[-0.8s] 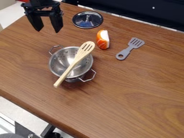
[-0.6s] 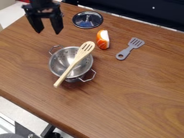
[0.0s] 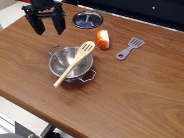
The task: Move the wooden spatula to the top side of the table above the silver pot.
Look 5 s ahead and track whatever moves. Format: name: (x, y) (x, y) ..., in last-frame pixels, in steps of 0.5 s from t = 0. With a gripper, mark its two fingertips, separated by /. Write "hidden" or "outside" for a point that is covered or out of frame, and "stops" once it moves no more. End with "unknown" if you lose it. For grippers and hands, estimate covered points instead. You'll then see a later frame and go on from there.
wooden slotted spatula: (76, 62) (76, 62) (76, 62) (76, 62) (76, 62) (76, 61) (75, 61) (75, 60) (74, 46) (68, 32) (59, 25)
black robot gripper: (40, 35)/(60, 35) (44, 42)/(64, 44) (49, 51)/(69, 54) (56, 60)/(76, 64) (57, 62)/(78, 67) (59, 64)/(79, 69) (63, 66)/(77, 70) (67, 68)/(75, 70) (66, 54)/(74, 56) (62, 42)/(71, 42) (58, 38)/(66, 37)

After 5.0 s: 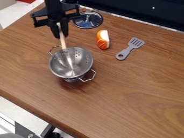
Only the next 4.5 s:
wooden slotted spatula: (59, 25) (62, 25) (63, 25) (56, 29) (55, 34) (57, 38) (59, 42) (60, 44) stops
black robot gripper: (58, 38)/(66, 37) (64, 35)/(71, 32) (67, 35)/(73, 30) (60, 39)/(66, 35) (60, 45)/(65, 40) (63, 49)/(68, 44) (62, 49)/(72, 43) (59, 49)/(73, 40) (60, 41)/(76, 31) (54, 32)/(73, 23)

